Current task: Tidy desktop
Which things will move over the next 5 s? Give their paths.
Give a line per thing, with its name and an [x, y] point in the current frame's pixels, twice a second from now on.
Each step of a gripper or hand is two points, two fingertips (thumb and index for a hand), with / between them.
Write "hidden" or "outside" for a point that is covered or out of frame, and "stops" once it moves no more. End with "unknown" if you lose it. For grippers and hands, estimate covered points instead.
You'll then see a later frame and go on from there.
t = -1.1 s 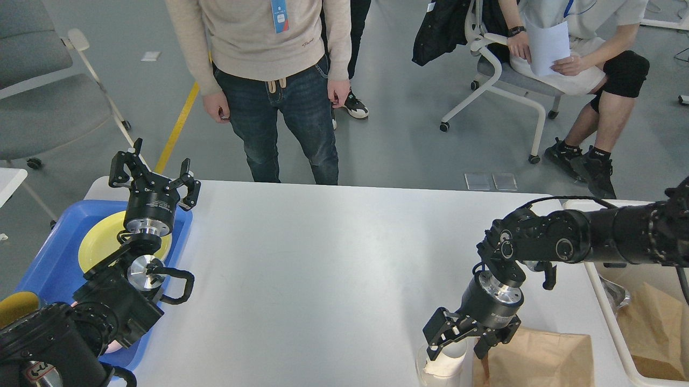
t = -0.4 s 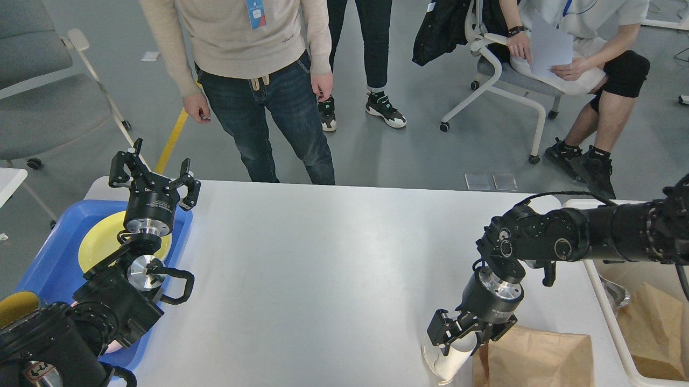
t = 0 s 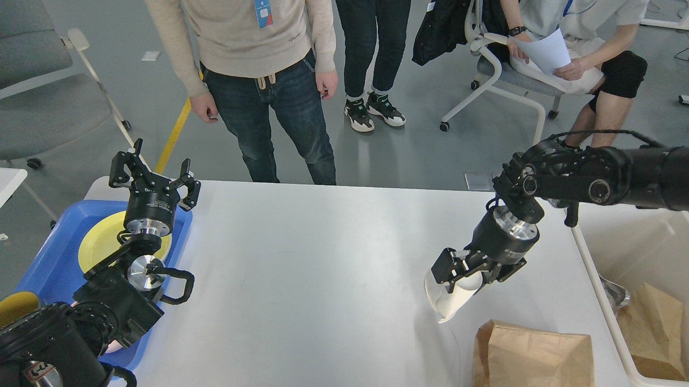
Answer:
white paper cup: [452, 293] [492, 174] [574, 149] [631, 212] hidden hidden hidden hidden hidden hidden hidden
printed white sheet: [545, 53] [550, 76] [559, 82] [558, 83] [553, 100] [576, 72] [558, 114] [550, 99] [555, 105] [549, 99] [542, 95]
standing person's left hand: [217, 115]/[211, 121] [232, 117]/[226, 124] [255, 110]/[248, 116] [266, 102]/[261, 110] [265, 98]/[260, 105] [263, 93]/[258, 100] [275, 82]/[270, 89] [268, 79]/[263, 85] [205, 72]/[204, 81] [169, 79]/[166, 87] [128, 114]/[124, 122]
standing person's right hand: [319, 91]/[324, 98] [333, 90]/[338, 96] [353, 91]/[358, 98] [352, 92]/[356, 99] [355, 79]/[360, 86] [357, 84]/[362, 93] [360, 107]/[366, 118] [354, 121]/[362, 132] [299, 93]/[308, 103] [245, 109]/[254, 120] [228, 123]/[237, 132]
seated person's right hand: [559, 69]/[556, 73] outside [570, 74]/[572, 78] [569, 77]/[571, 82] [564, 85]/[569, 88] [582, 59]/[587, 62] [569, 99]/[575, 102] [570, 86]/[575, 91] [571, 90]/[577, 94] [565, 86]/[572, 89] [560, 84]/[566, 88]
robot's right gripper: [452, 310]/[452, 310] [481, 172]/[481, 172] [548, 148]/[548, 148] [658, 205]/[659, 205] [626, 262]/[675, 278] [618, 244]/[667, 259] [567, 175]/[616, 175] [550, 138]/[610, 131] [562, 161]/[622, 157] [613, 312]/[674, 324] [571, 349]/[625, 354]

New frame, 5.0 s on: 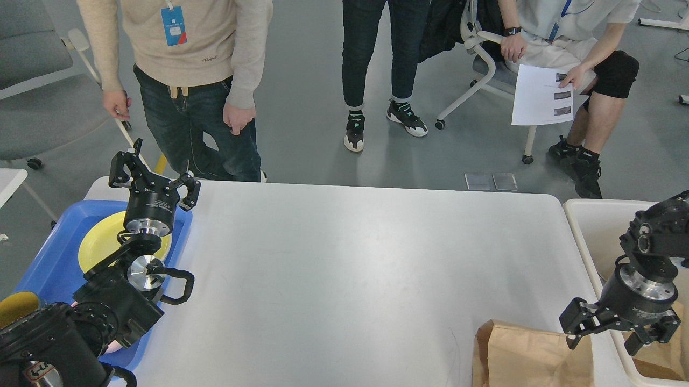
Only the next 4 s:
brown paper bag: [534, 360] [522, 364] [513, 340] [528, 264] [571, 185] [635, 206] [663, 244] [651, 272] [639, 300]
printed white sheet: [541, 96] [551, 68] [559, 45] [556, 27] [528, 67] [529, 38] [525, 25] [533, 23] [540, 22]
standing person's left hand: [127, 113]/[123, 120] [141, 139]/[135, 149] [124, 139]/[118, 147] [136, 121]/[130, 128] [167, 103]/[162, 111] [179, 99]/[174, 106] [178, 96]/[173, 104] outside outside
standing person's right hand: [226, 124]/[235, 133] [244, 95]/[251, 103] [218, 68]/[223, 75] [235, 63]/[240, 69] [259, 64]/[264, 72] [266, 64]/[271, 70] [253, 70]/[259, 76] [211, 84]/[221, 91] [170, 97]/[183, 105]
seated person's left hand: [524, 52]/[517, 61] [523, 50]/[515, 60] [522, 48]/[514, 58] [514, 47]/[507, 57] stops
seated person's right hand: [560, 85]/[566, 88] [562, 65]/[568, 70] [560, 47]/[565, 53] [550, 44]/[550, 53] [544, 69]/[550, 74] [539, 52]/[542, 61] [535, 47]/[535, 57] [541, 47]/[539, 57] [548, 46]/[544, 57]
robot's right gripper: [572, 348]/[626, 353] [550, 370]/[598, 375] [547, 363]/[547, 363] [543, 281]/[543, 281] [598, 124]/[598, 124] outside outside outside [628, 79]/[659, 109]

